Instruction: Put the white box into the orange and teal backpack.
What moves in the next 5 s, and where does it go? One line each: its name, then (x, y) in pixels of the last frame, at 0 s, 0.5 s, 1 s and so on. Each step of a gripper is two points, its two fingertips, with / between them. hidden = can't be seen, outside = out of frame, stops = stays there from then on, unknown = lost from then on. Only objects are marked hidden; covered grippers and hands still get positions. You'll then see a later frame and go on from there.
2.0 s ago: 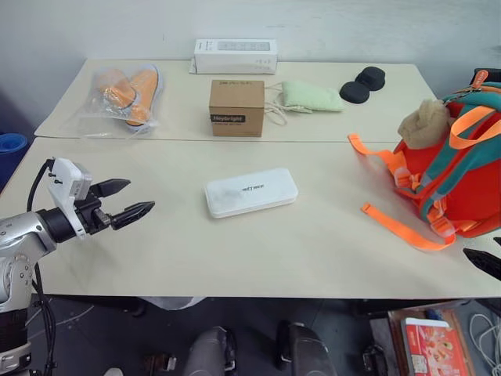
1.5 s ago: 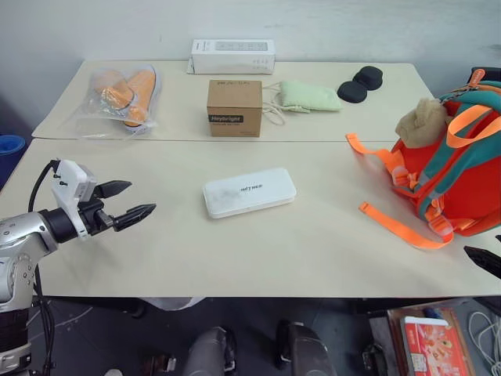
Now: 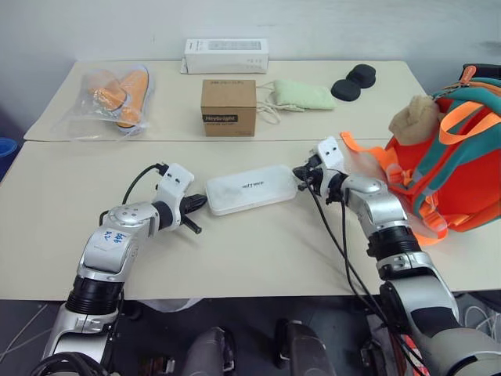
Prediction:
white flat plastic box: (251, 190) (250, 192) (248, 194) (248, 193) (250, 189) (251, 182) (253, 164) (256, 139) (253, 139) (236, 117) (230, 98)
orange and teal backpack: (460, 160) (460, 160) (460, 160) (460, 160) (460, 160) (460, 160) (460, 160) (460, 159) (458, 155) (442, 154) (411, 165)
beige plush zipper charm: (414, 120) (414, 120) (411, 119) (414, 121) (419, 123) (419, 123) (419, 123) (419, 123) (416, 118) (390, 122) (354, 149)
left gripper: (204, 198)/(208, 198) (201, 197)/(205, 197) (193, 200)/(196, 197) (207, 199)/(213, 194) (231, 198)/(237, 193) (237, 193)/(242, 190) (238, 178)/(242, 175) (240, 158)/(245, 155) (239, 159)/(244, 156) (227, 138)/(231, 136) (218, 122)/(223, 122)
right gripper: (292, 171)/(296, 168) (293, 191)/(297, 189) (305, 193)/(309, 191) (300, 192)/(304, 190) (292, 193)/(296, 191) (305, 200)/(311, 197) (370, 210)/(388, 205) (434, 186)/(470, 184) (406, 162)/(437, 157) (381, 167)/(406, 163) (356, 196)/(374, 187)

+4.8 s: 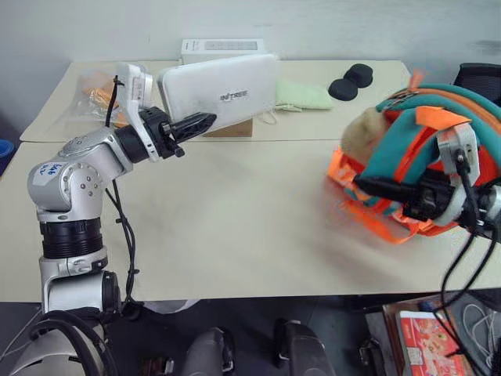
white flat plastic box: (220, 95) (246, 104) (273, 128) (310, 163) hidden hidden hidden hidden hidden hidden hidden
orange and teal backpack: (423, 158) (393, 176) (387, 190) (392, 198) (387, 195) (382, 193) (379, 192) (377, 190) (370, 188) stops
beige plush zipper charm: (365, 136) (339, 167) (337, 183) (343, 203) (330, 205) (320, 199) (318, 197) (316, 194) (277, 175) (265, 195) (258, 218)
left gripper: (213, 117)/(217, 116) (226, 129)/(231, 130) (245, 148)/(249, 153) (286, 174)/(287, 183) (328, 188)/(326, 200) (295, 168)/(294, 200) (293, 163)/(297, 209) (312, 178)/(316, 210) (272, 165)/(275, 186) (262, 188)/(263, 203) (251, 206)/(250, 227)
right gripper: (353, 180)/(372, 174) (361, 220)/(377, 207) (371, 244)/(385, 227) (369, 253)/(383, 235) (356, 248)/(370, 231) (346, 245)/(361, 230) (339, 243)/(355, 228) (332, 236)/(348, 222) (333, 236)/(350, 223) (339, 232)/(355, 219) (359, 231)/(376, 218)

